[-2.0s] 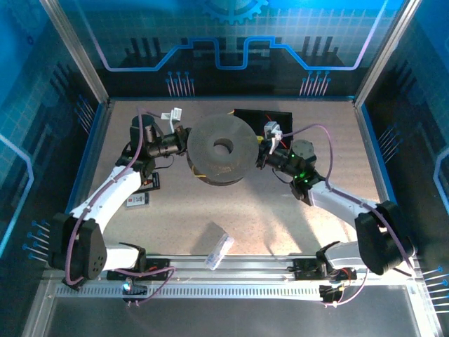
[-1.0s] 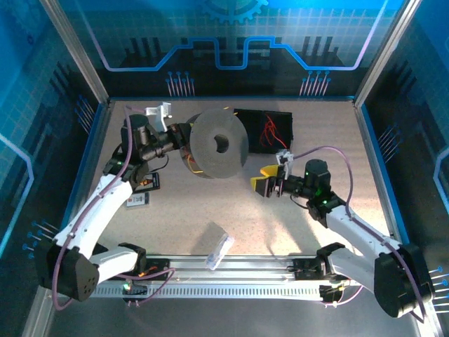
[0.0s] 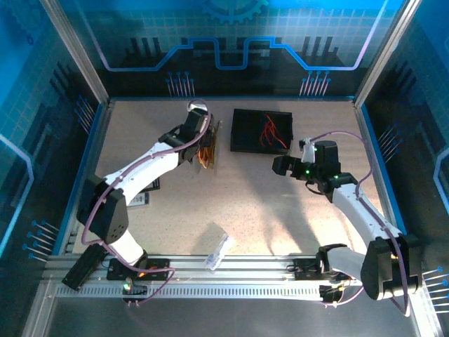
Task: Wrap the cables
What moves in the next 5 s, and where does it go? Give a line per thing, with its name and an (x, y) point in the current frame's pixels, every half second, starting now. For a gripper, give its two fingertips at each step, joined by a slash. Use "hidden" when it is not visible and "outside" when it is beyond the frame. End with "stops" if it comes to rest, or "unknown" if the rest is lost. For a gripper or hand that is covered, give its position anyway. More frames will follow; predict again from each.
grey cable spool: (208, 145) (215, 139) stops
red cable: (272, 133) (272, 133) (272, 133) (272, 133) (272, 133) (272, 133) (272, 133) (272, 133) (273, 133) (270, 135) (260, 137)
robot's left gripper: (198, 129)/(199, 129) (207, 121)/(208, 121) (205, 118)/(217, 119) (197, 113)/(217, 113) (181, 123)/(207, 121) (164, 159)/(184, 157) (172, 179)/(192, 176) (172, 174)/(192, 170) (171, 173)/(192, 170) (169, 171)/(191, 168) (182, 155)/(200, 158)
robot's right gripper: (274, 163)/(293, 166) (272, 162)/(290, 165) (272, 160)/(289, 163) (270, 162)/(286, 165) (268, 162)/(286, 163) (273, 174)/(292, 172) (271, 148)/(284, 147) (270, 135)/(278, 133) (271, 131)/(272, 131) (279, 118)/(280, 118) (273, 135)/(273, 135)

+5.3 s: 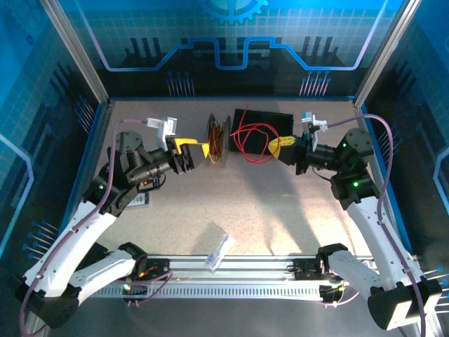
red cable: (254, 139) (250, 144) (249, 147) (249, 146) (249, 140) (247, 140) (246, 141) (250, 138) (253, 134) (268, 137) (284, 140)
robot's left gripper: (197, 142)/(208, 146) (229, 155)/(238, 167) (251, 161)/(256, 167) (232, 147)/(232, 147) (212, 138)/(212, 138) (207, 131)/(207, 131) (208, 123)/(208, 123) (201, 125)/(201, 125) (162, 97)/(163, 97) (178, 95)/(179, 95) (229, 107)/(229, 107)
robot's right gripper: (270, 145)/(270, 145) (263, 148)/(263, 148) (260, 151)/(260, 151) (266, 150)/(266, 150) (282, 143)/(283, 143) (278, 147)/(278, 147) (278, 153)/(278, 153) (287, 147)/(287, 147) (313, 155)/(313, 155) (324, 170)/(325, 170) (312, 161)/(326, 168)

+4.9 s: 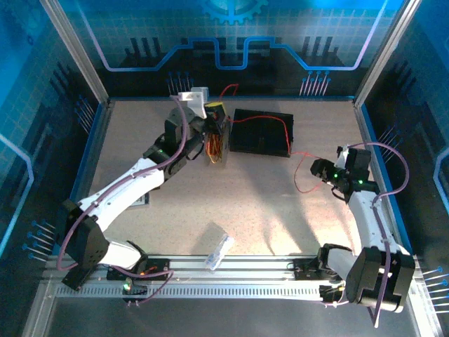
red cable: (282, 141) (292, 136) (291, 138) (290, 143) (294, 148) (298, 152) (301, 155) (303, 154) (306, 159) (309, 164) (303, 176)
robot's left gripper: (221, 104)/(221, 104) (240, 112)/(240, 112) (237, 101)/(237, 101) (229, 96)/(229, 96) (234, 110)/(235, 110) (237, 117)/(237, 117) (239, 123)/(239, 123) (228, 125)/(240, 124) (202, 103)/(217, 99) (225, 135)/(241, 136) (236, 141)/(248, 144)
robot's right gripper: (315, 166)/(326, 172) (304, 151)/(321, 156) (298, 164)/(315, 174) (307, 167)/(321, 182) (290, 155)/(305, 157) (244, 153)/(254, 142) (237, 143)/(245, 130) (239, 135)/(239, 134) (240, 158)/(240, 158) (237, 169)/(237, 168) (238, 167)/(238, 166)

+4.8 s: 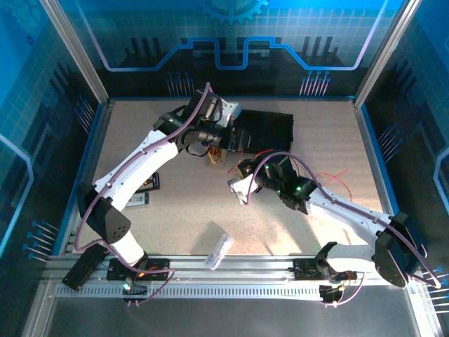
red cable: (302, 176) (304, 175) (301, 178) (297, 178) (290, 183) (289, 196) (288, 181) (289, 176) stops
robot's left gripper: (236, 140)/(247, 142) (237, 142)/(250, 145) (243, 151)/(251, 155) (219, 131)/(219, 131) (213, 115)/(214, 114) (190, 105)/(210, 99) (179, 114)/(200, 107) (189, 118)/(212, 116) (191, 120)/(214, 118) (197, 116)/(218, 115) (200, 122)/(218, 121)
robot's right gripper: (238, 166)/(238, 166) (238, 167)/(238, 167) (238, 169)/(238, 169) (243, 171)/(243, 171) (236, 172)/(236, 172) (228, 172)/(228, 171) (226, 164)/(226, 164) (229, 165)/(229, 165) (230, 165)/(230, 164) (231, 167)/(231, 166) (229, 161)/(229, 161)

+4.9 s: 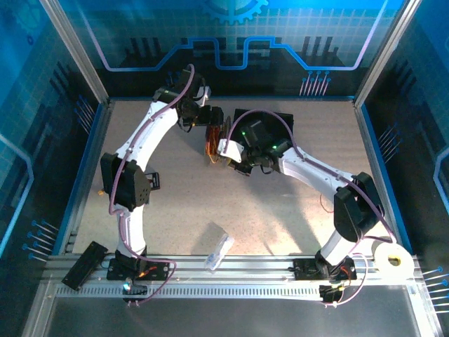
grey cable spool: (218, 141) (218, 141) (218, 141) (218, 141) (218, 140) (212, 142) (208, 141) (206, 142) (206, 145) (209, 146) (210, 147)
red cable: (290, 174) (288, 178) (290, 173) (287, 177) (287, 175) (282, 173) (277, 171) (277, 173) (278, 178) (279, 182) (280, 185)
robot's left gripper: (199, 122)/(219, 122) (203, 122)/(216, 123) (206, 124)/(215, 124) (207, 125)/(213, 125) (208, 125)/(208, 125) (204, 127)/(205, 127) (195, 125)/(195, 125) (195, 127)/(195, 127) (195, 130)/(195, 130) (196, 130)/(196, 130) (199, 129)/(208, 129)
robot's right gripper: (230, 162)/(230, 162) (229, 162)/(229, 162) (229, 163)/(230, 162) (229, 163)/(229, 163) (228, 163)/(229, 162) (225, 168)/(227, 162) (220, 172)/(225, 159) (217, 183)/(220, 172) (215, 181)/(216, 173) (215, 179)/(215, 178) (217, 180)/(217, 179)

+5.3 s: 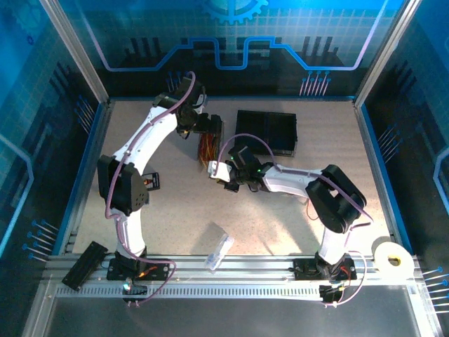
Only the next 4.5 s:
grey cable spool: (210, 147) (210, 147) (210, 147) (210, 147) (210, 147) (210, 146) (204, 143) (196, 131) (194, 123) (193, 123)
red cable: (280, 186) (280, 186) (280, 186) (280, 186) (280, 186) (279, 186) (272, 184) (261, 178) (254, 172) (253, 169)
robot's left gripper: (193, 129)/(216, 129) (194, 129)/(214, 130) (198, 135)/(209, 135) (200, 135)/(205, 136) (199, 135)/(205, 136) (200, 135)/(201, 135) (195, 136)/(196, 136) (181, 122)/(182, 122) (176, 119)/(177, 118) (176, 121)/(177, 121)
robot's right gripper: (218, 178)/(218, 178) (218, 177)/(218, 176) (218, 177)/(218, 176) (218, 177)/(218, 176) (218, 177)/(218, 176) (218, 176)/(218, 175) (217, 185)/(222, 168) (228, 164)/(243, 150) (243, 174)/(251, 183) (255, 169)/(258, 187)

